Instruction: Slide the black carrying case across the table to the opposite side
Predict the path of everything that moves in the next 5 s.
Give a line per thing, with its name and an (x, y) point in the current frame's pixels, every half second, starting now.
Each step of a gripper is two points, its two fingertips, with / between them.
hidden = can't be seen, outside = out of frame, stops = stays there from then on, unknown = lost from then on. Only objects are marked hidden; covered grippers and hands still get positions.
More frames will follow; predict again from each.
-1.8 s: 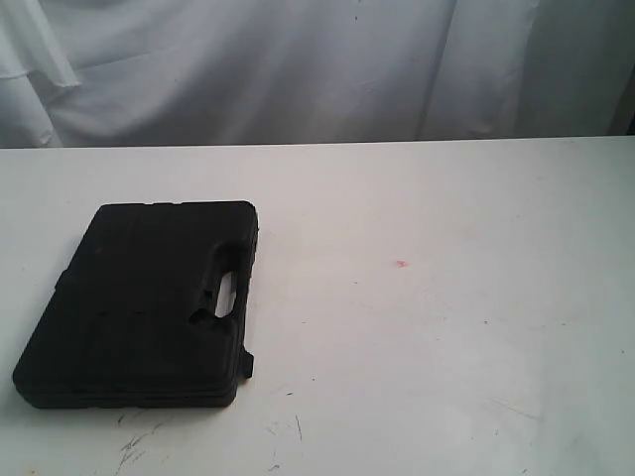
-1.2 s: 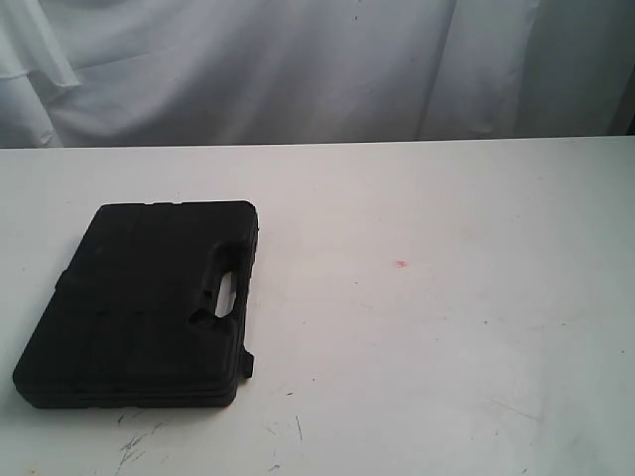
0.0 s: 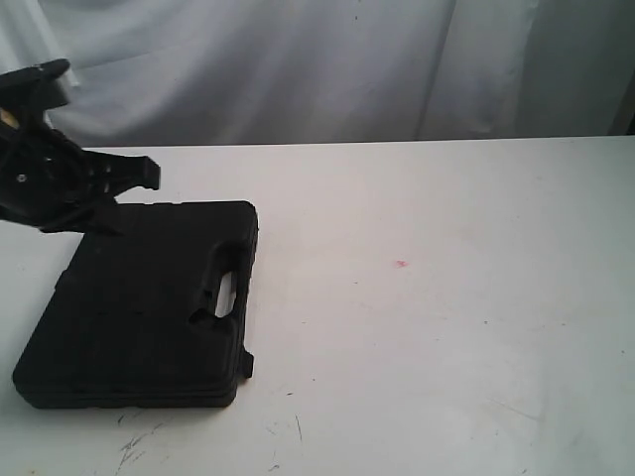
black carrying case: (145, 305) (145, 305) (145, 305) (145, 305) (154, 306) (198, 312) (243, 318) (294, 304) (335, 291) stops
robot's left gripper: (125, 230)/(125, 230) (222, 252)/(223, 252) (218, 265)/(245, 265) (234, 270)/(260, 270) (247, 284)/(260, 283) (297, 293)/(310, 292) (349, 298)/(362, 295) (406, 279)/(419, 275) (428, 263)/(441, 259) (430, 258)/(442, 254) (413, 259)/(445, 249)

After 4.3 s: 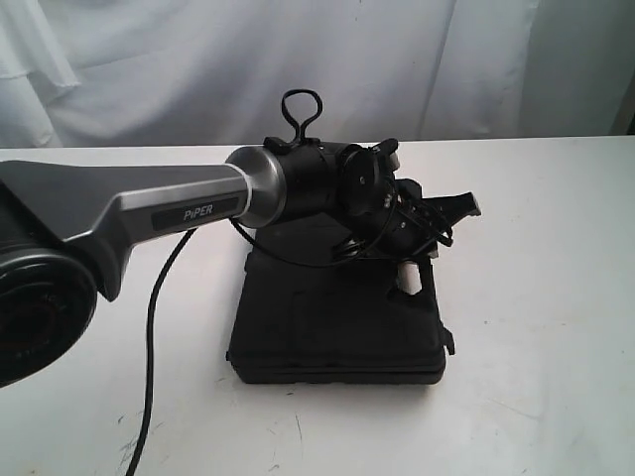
robot's left gripper: (430, 257)/(442, 253) (421, 260)/(445, 252) (409, 236)/(442, 228) (391, 162)/(391, 162) (305, 159)/(305, 159) (211, 168)/(211, 168) (186, 176)/(186, 176) outside outside outside outside

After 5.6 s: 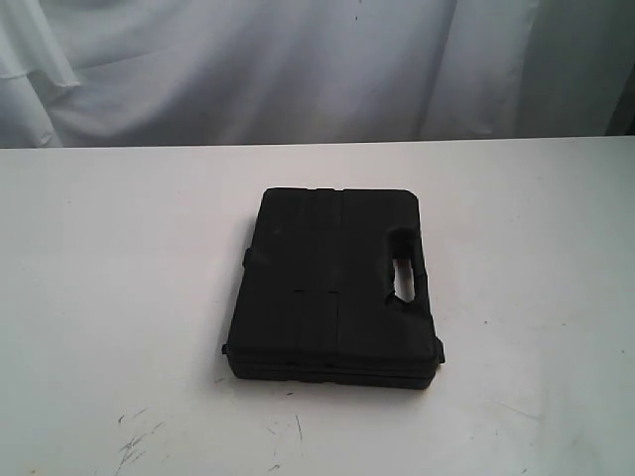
black carrying case: (334, 289) (334, 289) (334, 289) (334, 289) (334, 289) (334, 289) (334, 289) (334, 289) (334, 289) (334, 289) (351, 290)
robot's right gripper: outside outside outside outside outside outside (614, 228)/(614, 228) (510, 213)/(510, 213) (435, 219)/(454, 221) (399, 253)/(433, 254) (406, 269)/(429, 269)

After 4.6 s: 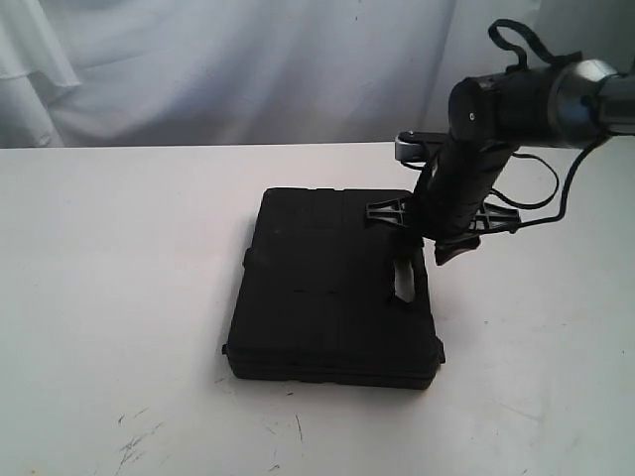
black carrying case: (334, 289) (359, 290) (399, 294) (457, 287) (476, 286) (488, 285) stops
robot's right gripper: (402, 258)/(435, 259) (411, 269)/(425, 269) (465, 270)/(479, 269) (522, 268)/(536, 266) (541, 268)/(555, 266) (551, 267)/(566, 265) (554, 197)/(586, 196) (620, 62)/(620, 62) outside outside outside

